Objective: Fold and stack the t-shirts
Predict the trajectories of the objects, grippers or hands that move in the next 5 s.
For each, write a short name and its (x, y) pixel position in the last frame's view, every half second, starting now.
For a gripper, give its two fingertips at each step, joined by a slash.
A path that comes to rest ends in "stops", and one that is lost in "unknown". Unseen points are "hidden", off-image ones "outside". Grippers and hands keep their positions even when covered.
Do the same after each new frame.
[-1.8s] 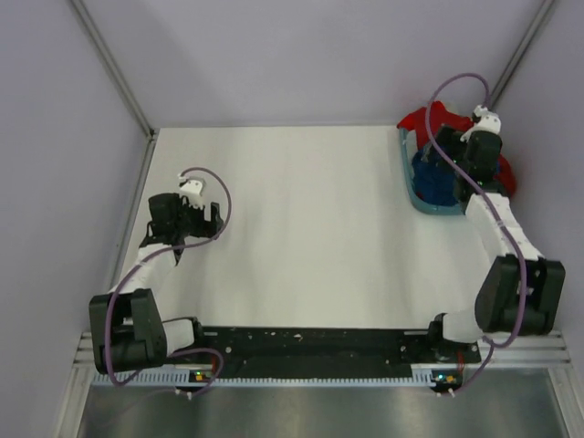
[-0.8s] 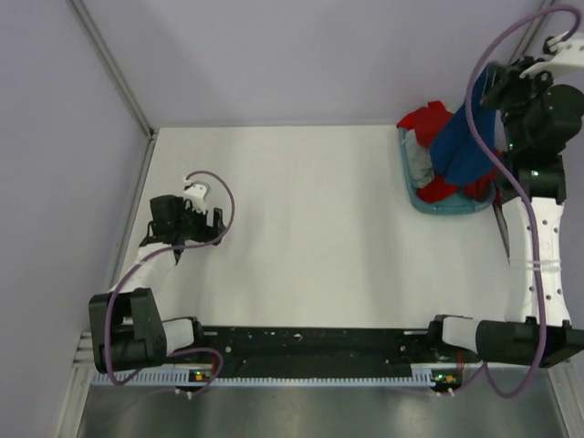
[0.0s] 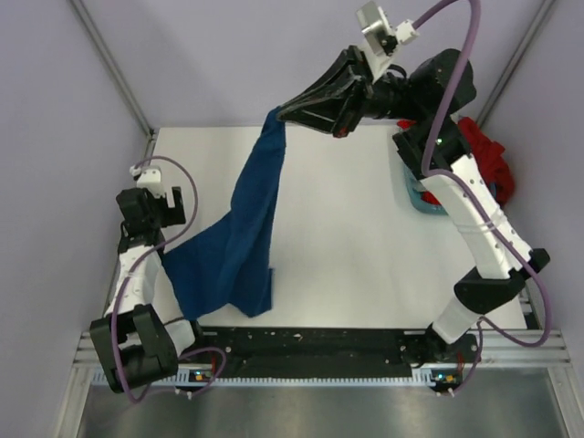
blue t-shirt with Mickey print: (232, 245) (253, 250) (274, 255) (289, 248) (299, 233) (300, 234) (300, 237) (305, 234) (314, 229) stops
robot's left gripper: (148, 209)/(180, 207) (164, 208)/(192, 210) (236, 258)/(246, 284) (244, 288)/(246, 305) (246, 248)/(246, 248) (260, 262)/(260, 262) (261, 263)/(261, 263) (243, 227)/(250, 239) (260, 247)/(267, 270) (259, 227)/(269, 250) (269, 223)/(273, 232)
robot's right gripper: (275, 111)/(275, 110) (347, 131)/(357, 131) (299, 220)/(314, 207) (303, 245)/(306, 243) (345, 217)/(351, 215) (289, 256)/(295, 238) (275, 251)/(276, 250) (297, 231)/(297, 231) (303, 217)/(304, 217) (302, 216)/(303, 215) (307, 214)/(307, 214)

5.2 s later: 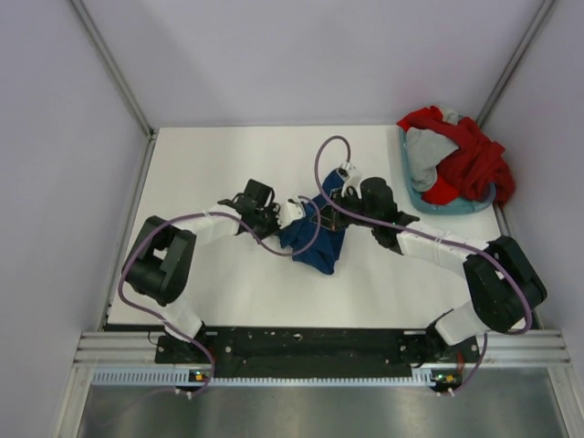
blue t-shirt with Mickey print: (318, 230) (324, 234) (328, 237) (328, 237) (330, 234) (342, 218) (346, 214) (346, 216) (348, 214) (332, 198) (327, 201)
robot's left gripper: (272, 235)/(272, 235) (274, 248)/(274, 248) (276, 258)/(276, 258) (275, 259)/(275, 259) (267, 247)/(267, 247) (178, 173)/(178, 173) (260, 232)/(266, 254) (290, 263)/(290, 286) (288, 259)/(288, 259) (183, 152)/(183, 152) (124, 157)/(124, 157)
robot's right gripper: (312, 217)/(313, 217) (363, 270)/(375, 271) (348, 244)/(358, 243) (346, 252)/(346, 252) (353, 232)/(353, 232) (402, 124)/(402, 124) (389, 133)/(390, 133) (390, 146)/(390, 146) (399, 146)/(400, 146) (440, 131)/(440, 131) (457, 133)/(458, 133)

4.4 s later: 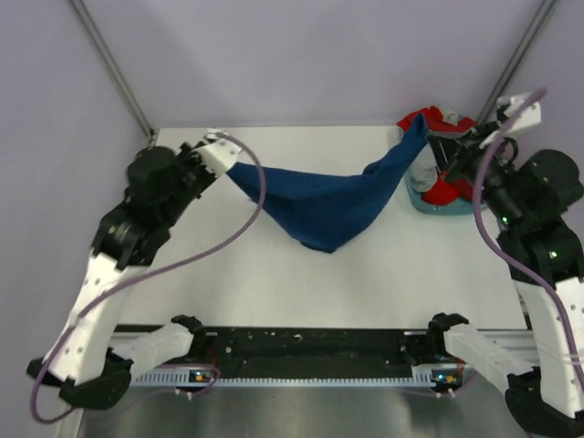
blue t-shirt with Mickey print: (331, 196) (331, 203) (299, 194) (298, 121) (287, 174) (278, 224) (278, 225) (278, 225) (295, 214) (290, 228) (286, 228)
robot's left gripper: (204, 155)/(204, 155) (123, 159)/(123, 159) (159, 113)/(159, 113) (128, 74)/(128, 74) (169, 210)/(169, 210) (168, 247)/(168, 247) (167, 244)/(167, 244) (169, 247)/(169, 247) (150, 229)/(150, 229) (127, 213)/(127, 213) (136, 134)/(136, 134)
robot's right gripper: (430, 131)/(430, 131) (468, 141)/(469, 141) (378, 57)/(379, 56) (416, 20)/(417, 19) (342, 247)/(343, 247) (335, 304)/(346, 298) (349, 270)/(368, 267) (353, 295)/(353, 295) (390, 234)/(391, 234) (451, 197)/(452, 197) (401, 68)/(402, 68)

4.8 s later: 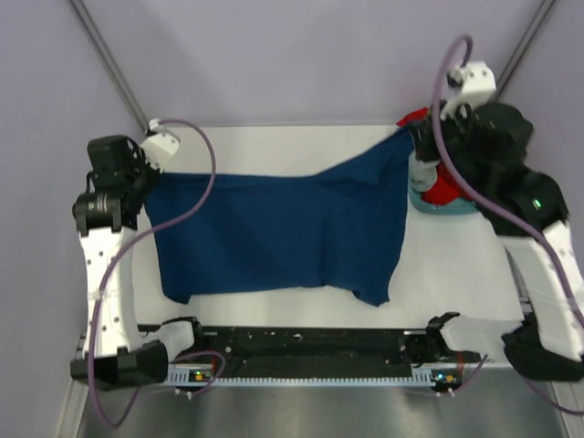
blue t-shirt with Mickey print: (285, 231) (290, 224) (294, 216) (296, 227) (293, 251) (292, 244) stops
robot's left gripper: (136, 179)/(136, 179) (113, 50)/(113, 50) (157, 170)/(157, 170) (186, 279)/(186, 279) (179, 289)/(179, 289) (175, 280)/(175, 280) (176, 277)/(176, 277) (166, 265)/(184, 273) (297, 237)/(299, 252) (350, 255)/(350, 269) (350, 260)/(350, 260)
robot's right gripper: (413, 125)/(414, 125) outside (417, 170)/(418, 170) (384, 275)/(384, 275) (385, 295)/(386, 295) (377, 248)/(378, 248) (374, 233)/(374, 233) (371, 226)/(371, 226) (363, 224)/(364, 224) stops

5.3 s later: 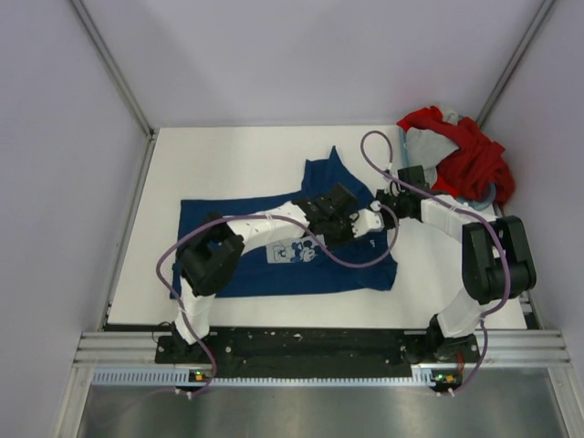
blue t-shirt with Mickey print: (292, 240) (292, 240) (292, 240) (292, 240) (292, 240) (292, 240) (294, 240) (295, 241) (296, 242) (303, 251) (302, 259)
robot's left gripper: (345, 245)/(345, 245) (324, 228)/(324, 228) (318, 231)/(318, 231) (309, 228)/(313, 230) (301, 217)/(308, 221) (254, 243)/(259, 250) (229, 264)/(235, 271) (178, 267)/(193, 277) (169, 296)/(184, 301) (181, 297)/(181, 297) (163, 259)/(183, 269)
robot's right gripper: (362, 227)/(362, 227) (361, 220)/(362, 220) (369, 211)/(379, 213) (377, 266)/(392, 270) (386, 261)/(400, 266) (384, 280)/(388, 281) (398, 273)/(405, 278) (389, 271)/(401, 282) (388, 281)/(390, 282) (395, 303)/(396, 303) (387, 240)/(403, 249)

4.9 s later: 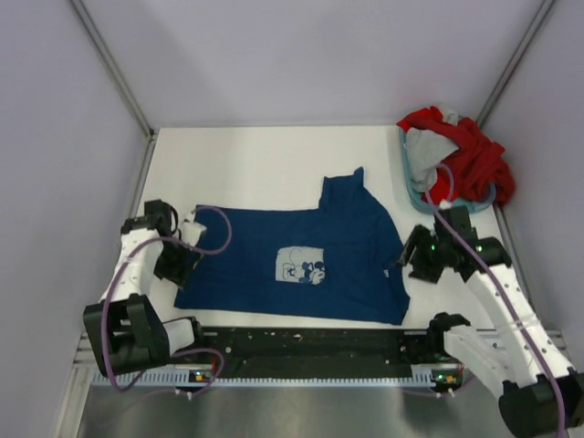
blue t-shirt with Mickey print: (302, 259) (302, 259) (302, 259) (302, 259) (298, 263) (294, 274) (293, 277) stops
robot's left gripper: (165, 279)/(184, 289) (184, 195)/(198, 205) (201, 186)/(210, 201) (204, 206)/(206, 211) (201, 216)/(201, 216) (195, 240)/(195, 240) (190, 240)/(190, 240) (192, 240)/(196, 255) (323, 242)/(323, 254) (360, 259)/(360, 270) (362, 271)/(362, 271)
robot's right gripper: (393, 264)/(409, 274) (353, 176)/(370, 179) (347, 170)/(362, 173) (348, 174)/(348, 174) (351, 194)/(352, 194) (365, 250)/(366, 250) (373, 265)/(373, 265) (369, 282)/(374, 284) (374, 285)/(386, 294) (377, 297)/(384, 303) (378, 302)/(379, 303)

